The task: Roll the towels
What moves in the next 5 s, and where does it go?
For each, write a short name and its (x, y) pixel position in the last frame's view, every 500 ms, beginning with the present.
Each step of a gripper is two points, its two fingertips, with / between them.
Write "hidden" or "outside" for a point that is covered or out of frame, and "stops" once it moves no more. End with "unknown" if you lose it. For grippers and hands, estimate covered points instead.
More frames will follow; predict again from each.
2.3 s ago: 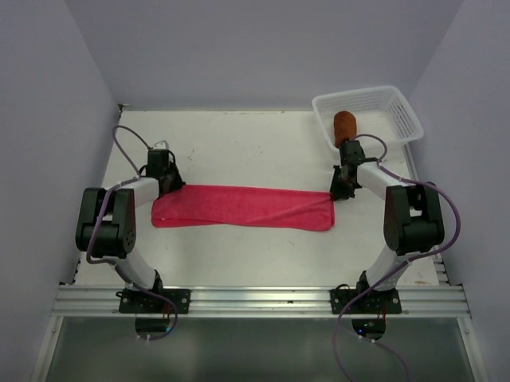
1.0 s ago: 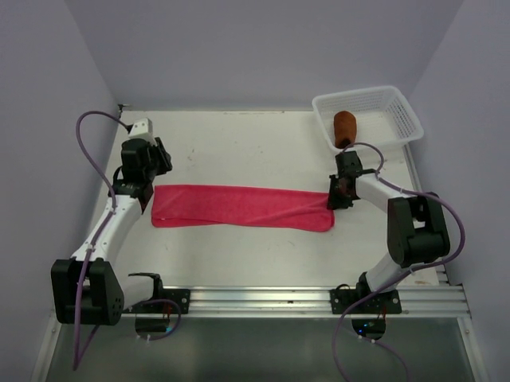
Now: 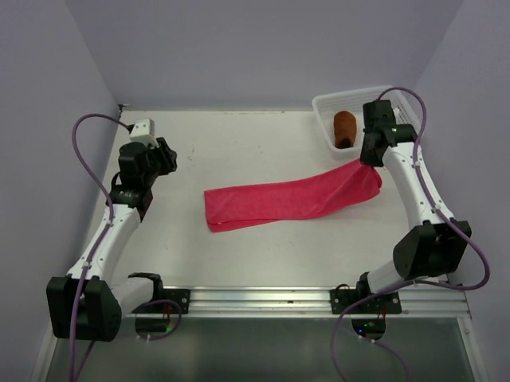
red towel: (295, 198) (284, 199) (266, 201) (254, 203) stops
robot's left gripper: (164, 155)/(175, 153) (165, 155)/(176, 153) (165, 155)/(177, 153) (166, 154)/(178, 153) (167, 154)/(179, 152) (167, 154)/(180, 153) (192, 159)/(202, 160) (257, 146)/(267, 149) (287, 177)/(298, 182) (286, 178)/(296, 182) (290, 185)/(301, 191)
robot's right gripper: (374, 164)/(374, 164) (326, 161)/(326, 161) (267, 167)/(267, 167) (228, 181)/(228, 181) (222, 186)/(222, 186) (207, 203)/(217, 203) (264, 191)/(273, 192) (303, 204)/(312, 208) (298, 207)/(305, 211) (295, 209)/(298, 211) (295, 218)/(295, 218)

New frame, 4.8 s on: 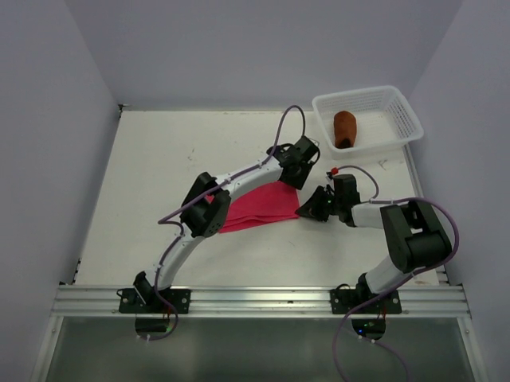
red towel: (252, 205) (253, 208) (253, 208) (253, 208) (253, 208) (253, 208) (253, 209) (254, 213) stops
robot's left gripper: (288, 182)/(298, 186) (291, 189)/(301, 195) (292, 183)/(302, 188) (293, 193)/(304, 198) (294, 195)/(304, 199) (292, 193)/(302, 197) (292, 194)/(298, 196) (292, 193)/(293, 193) (293, 191)/(294, 192) (297, 187)/(297, 188) (292, 187)/(293, 187)
robot's right gripper: (296, 213)/(297, 213) (293, 222)/(294, 222) (293, 222)/(293, 222) (293, 222)/(294, 222) (293, 222)/(294, 223) (293, 223)/(294, 223) (291, 222)/(292, 222) (299, 223)/(299, 223) (301, 223)/(301, 223) (303, 221)/(304, 221) (298, 220)/(299, 220)

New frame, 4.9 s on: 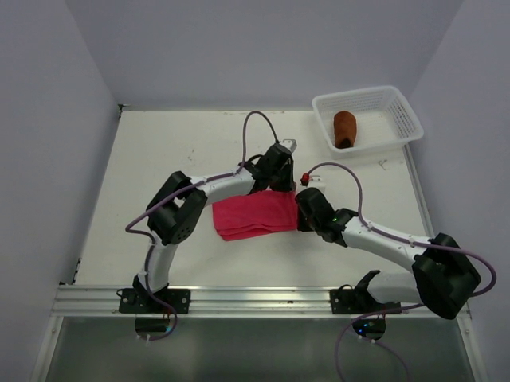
robot's left gripper: (293, 187)/(293, 187) (288, 188)/(288, 188) (284, 188)/(284, 188) (280, 189)/(280, 189) (276, 187)/(276, 187) (275, 188)/(275, 188) (274, 188)/(275, 188) (274, 188)/(274, 188) (273, 188)/(274, 188) (270, 189)/(271, 189) (261, 187)/(268, 187)
robot's right gripper: (299, 220)/(300, 220) (293, 223)/(294, 223) (288, 222)/(289, 222) (282, 224)/(289, 223) (286, 213)/(296, 214) (282, 210)/(293, 213) (282, 216)/(288, 218) (284, 216)/(286, 217) stops

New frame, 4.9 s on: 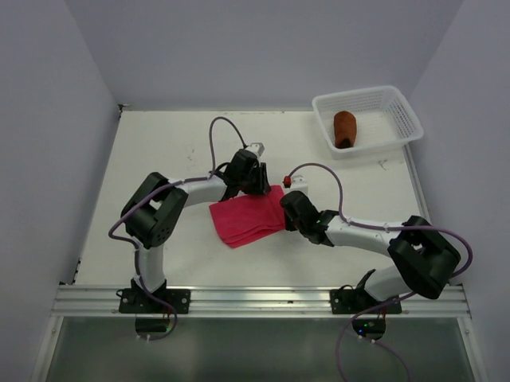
red towel: (248, 216) (246, 216) (242, 216) (239, 216) stops
robot's left gripper: (261, 188)/(269, 188) (253, 175)/(260, 175) (244, 172)/(253, 172) (240, 171)/(248, 170) (246, 172)/(253, 172) (258, 192)/(263, 193) stops
robot's right gripper: (288, 217)/(289, 217) (287, 218)/(289, 217) (277, 219)/(278, 218) (268, 222)/(269, 221) (266, 222)/(266, 221) (266, 223)/(266, 222) (267, 222)/(268, 221) (260, 227)/(268, 221) (269, 203)/(281, 202) (265, 203)/(276, 204) (266, 206)/(266, 206)

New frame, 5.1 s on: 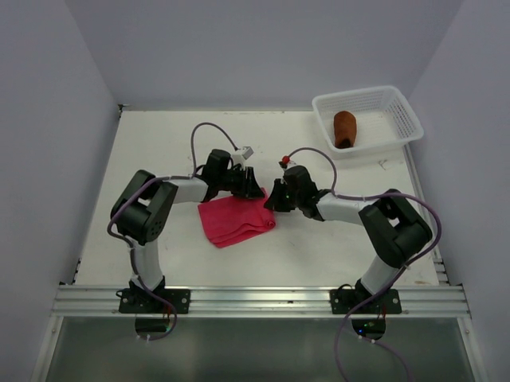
red towel: (237, 218) (245, 217) (242, 217) (239, 217) (237, 217) (237, 217) (238, 218) (243, 222) (248, 225) stops
robot's left gripper: (258, 193)/(263, 194) (249, 180)/(255, 181) (238, 182)/(244, 182) (233, 180)/(239, 179) (240, 174)/(244, 174) (256, 183)/(260, 184) (258, 189)/(262, 190) (256, 189)/(260, 189) (253, 195)/(258, 194) (249, 195)/(254, 195) (249, 196)/(253, 195)
robot's right gripper: (266, 206)/(266, 206) (275, 205)/(275, 205) (267, 205)/(267, 205) (259, 207)/(259, 207) (257, 207)/(257, 207) (257, 207)/(257, 206) (257, 207)/(257, 206) (260, 209)/(262, 205) (266, 212)/(270, 204) (255, 201)/(267, 194) (263, 197)/(277, 192)

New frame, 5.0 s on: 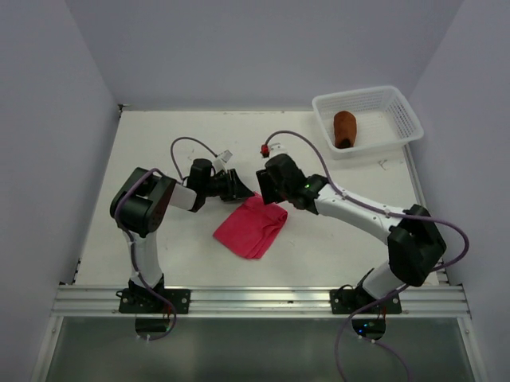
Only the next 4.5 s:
red towel: (250, 226) (250, 226) (250, 226) (248, 228) (247, 231) (241, 234) (241, 236) stops
robot's left gripper: (249, 196)/(253, 195) (248, 196)/(253, 195) (248, 195)/(252, 194) (237, 177)/(243, 176) (229, 168)/(235, 167) (236, 178)/(242, 177) (245, 207)/(250, 207) (245, 217)/(249, 217) stops
robot's right gripper: (264, 195)/(278, 190) (264, 207)/(276, 206) (266, 212)/(272, 211) (267, 214)/(269, 213) (267, 217)/(270, 215) (252, 227)/(253, 225) (250, 229)/(251, 227) (250, 229)/(251, 227) (246, 232)/(254, 223) (250, 217)/(265, 208)

